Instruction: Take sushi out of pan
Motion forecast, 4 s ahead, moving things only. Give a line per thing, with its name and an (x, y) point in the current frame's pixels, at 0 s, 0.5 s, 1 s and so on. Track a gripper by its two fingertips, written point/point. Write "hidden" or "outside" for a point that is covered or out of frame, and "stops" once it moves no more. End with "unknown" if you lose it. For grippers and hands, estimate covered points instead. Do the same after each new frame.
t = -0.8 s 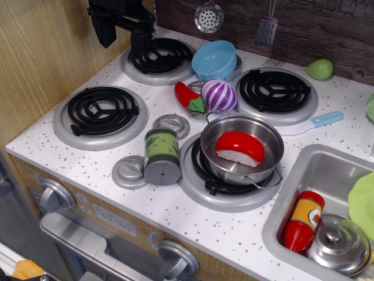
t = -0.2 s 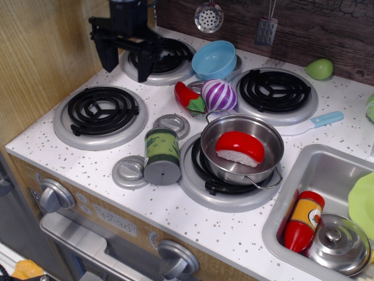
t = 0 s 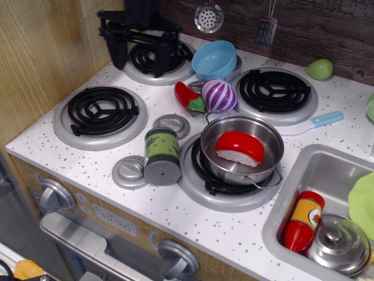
red and white toy sushi: (240, 149) (240, 149) (240, 149) (240, 149) (238, 149) (237, 140) (231, 143) (226, 185) (227, 208)
black robot gripper: (120, 69)/(158, 77) (197, 84)/(232, 80) (244, 128)/(269, 110) (238, 149)/(259, 131) (234, 159)/(249, 143) (234, 147)/(246, 133) (232, 150)/(243, 136) (226, 196)/(236, 179) (225, 222)/(234, 204)

